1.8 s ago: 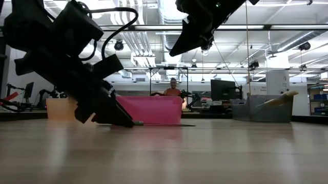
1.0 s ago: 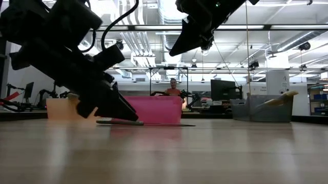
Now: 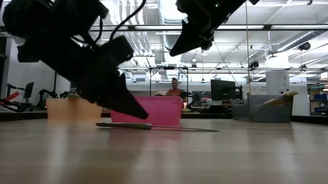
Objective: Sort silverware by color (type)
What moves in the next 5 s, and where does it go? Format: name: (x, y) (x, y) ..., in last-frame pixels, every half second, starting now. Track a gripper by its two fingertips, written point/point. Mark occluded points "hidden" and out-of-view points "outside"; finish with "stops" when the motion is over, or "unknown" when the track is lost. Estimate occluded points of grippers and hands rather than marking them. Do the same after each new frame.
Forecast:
green-handled table knife: (155, 127) (155, 127) (155, 127) (154, 127) (149, 128) (134, 127) (126, 127) stops
robot's left gripper: (144, 116)/(146, 116) (151, 110)/(151, 114) (153, 129)/(154, 134) (139, 130)/(138, 134) (135, 135)/(134, 136) (121, 119)/(121, 119) (99, 117)/(99, 117) (115, 112)/(115, 112) (111, 119)/(105, 124) (124, 120)/(116, 128) (120, 137)/(115, 144)
robot's right gripper: (172, 54)/(172, 54) (172, 54)/(172, 54) (172, 54)/(172, 54) (172, 54)/(172, 54) (172, 55)/(172, 55) (181, 65)/(181, 65) (184, 70)/(184, 70) (182, 69)/(182, 69) (172, 62)/(172, 62) (175, 59)/(175, 59) (175, 59)/(175, 59)

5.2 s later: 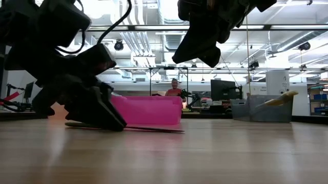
green-handled table knife: (124, 127) (114, 126) (103, 127) (102, 127) (103, 127) (105, 126) (106, 126) (108, 125) (110, 125) (113, 124) (117, 128)
robot's left gripper: (117, 139)/(113, 144) (119, 132)/(119, 133) (124, 92)/(124, 92) (115, 87)/(115, 87) (117, 115)/(117, 115) (111, 125)/(110, 126) (118, 113)/(117, 115) (106, 125)/(106, 128) (103, 130)/(103, 131) (111, 112)/(111, 112) (115, 107)/(115, 107)
robot's right gripper: (175, 60)/(175, 60) (175, 60)/(175, 60) (180, 67)/(180, 67) (191, 86)/(191, 86) (181, 78)/(181, 78) (181, 77)/(181, 77) (181, 77)/(181, 77) (181, 77)/(181, 77) stops

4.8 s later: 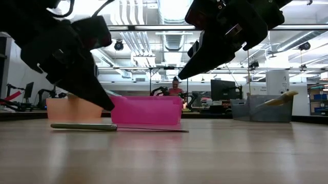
green-handled table knife: (117, 128) (117, 128) (117, 128) (117, 128) (119, 128) (122, 127) (109, 129) (102, 130) (102, 130) (104, 129) (106, 129)
robot's left gripper: (113, 108)/(113, 108) (122, 101)/(121, 101) (123, 109)/(119, 115) (119, 127)/(115, 133) (116, 140)/(113, 145) (116, 137)/(115, 138) (118, 127)/(117, 127) (110, 113)/(110, 113) (111, 111)/(109, 110) (109, 135)/(103, 138) (104, 140)/(104, 141)
robot's right gripper: (180, 76)/(180, 76) (175, 73)/(175, 73) (174, 74)/(174, 74) (169, 68)/(169, 68) (165, 62)/(165, 62) stops

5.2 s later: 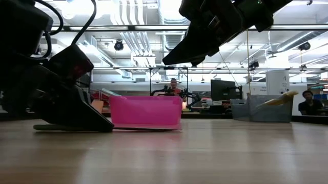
green-handled table knife: (106, 128) (100, 127) (104, 117) (102, 90) (98, 64) (93, 38) (78, 43) (57, 69) (64, 82) (68, 92) (67, 97)
robot's left gripper: (106, 136)/(105, 136) (107, 127)/(106, 127) (110, 117)/(110, 117) (110, 91)/(110, 90) (104, 60)/(104, 58) (105, 26)/(105, 23) (92, 39)/(93, 38) (63, 73)/(64, 73) (69, 84)/(70, 85) (70, 93)/(72, 94) (71, 97)/(74, 99)
robot's right gripper: (164, 61)/(164, 61) (164, 61)/(164, 61) (164, 61)/(164, 62) (168, 67)/(168, 67) (169, 68)/(169, 68) (169, 68)/(169, 68) (170, 70)/(170, 70) stops

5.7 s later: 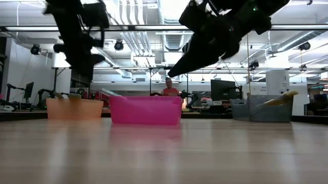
robot's left gripper: (84, 78)/(89, 81) (101, 31)/(99, 27) (104, 37)/(103, 36) (94, 38)/(94, 38) (85, 22)/(85, 22) (78, 22)/(78, 22) (75, 34)/(75, 34) (72, 37)/(72, 37) (68, 34)/(68, 34) (74, 40)/(74, 40) (75, 40)/(75, 40)
robot's right gripper: (169, 74)/(169, 74) (172, 79)/(172, 79) (183, 66)/(183, 66) (197, 43)/(197, 43) (222, 32)/(222, 32) (236, 26)/(236, 26) (244, 27)/(244, 28) (249, 40)/(249, 40) (251, 52)/(251, 52) stops

